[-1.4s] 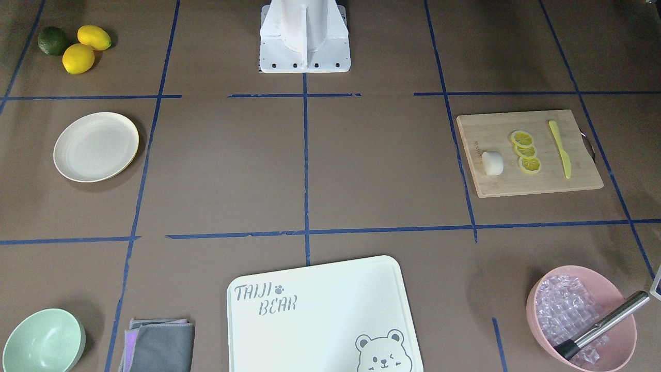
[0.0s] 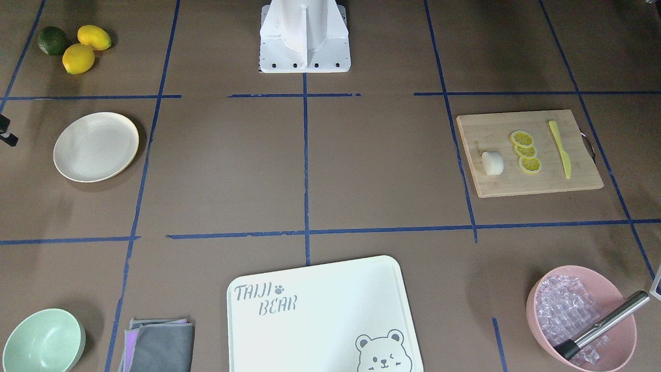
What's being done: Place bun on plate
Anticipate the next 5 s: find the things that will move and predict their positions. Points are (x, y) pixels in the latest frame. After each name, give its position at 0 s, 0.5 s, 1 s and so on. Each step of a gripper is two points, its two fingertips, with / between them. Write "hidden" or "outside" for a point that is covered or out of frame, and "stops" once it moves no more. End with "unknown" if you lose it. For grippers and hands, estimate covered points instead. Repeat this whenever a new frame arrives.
round white plate: (96, 147) (96, 147) (96, 147) (96, 147) (109, 145) (145, 138) (181, 132) (266, 136) (300, 143) (309, 151) (309, 151)
robot's right gripper: (17, 145)/outside (63, 143)/(28, 149) (73, 144)/(39, 149) (73, 146)/(43, 150) (64, 149)/(61, 150) (77, 140)/(75, 141) (133, 137)/(131, 137) (233, 137)/(232, 137) (271, 147)/(269, 147) (274, 149)/(272, 149) (272, 158)/(248, 158)

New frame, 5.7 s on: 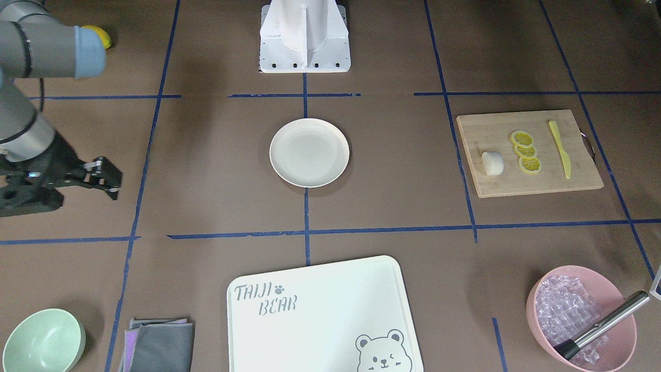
small white bun: (493, 163) (493, 163) (493, 163) (493, 163) (493, 163) (493, 163) (484, 163) (463, 164) (442, 164) (407, 163) (362, 160)
robot's left gripper: outside outside outside (627, 148)/(591, 144) (544, 156)/(510, 156) (511, 158)/(479, 157) (502, 159)/(476, 159) (492, 160)/(480, 160) (461, 162)/(455, 162) (374, 150)/(367, 150) (315, 150)/(307, 150)
robot's right gripper: (120, 196)/(71, 202) outside outside stops

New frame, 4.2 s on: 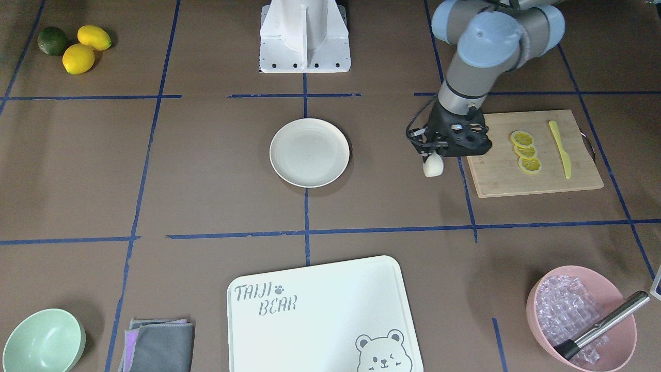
small white bun: (433, 164) (389, 161) (344, 158) (309, 156) stops
robot's left gripper: (431, 160)/(425, 161) (340, 148)/(333, 148) (312, 153)/(303, 154) (322, 149)/(291, 151) (359, 134)/(323, 134) (483, 140)/(443, 134) (644, 139)/(600, 130) outside outside stops

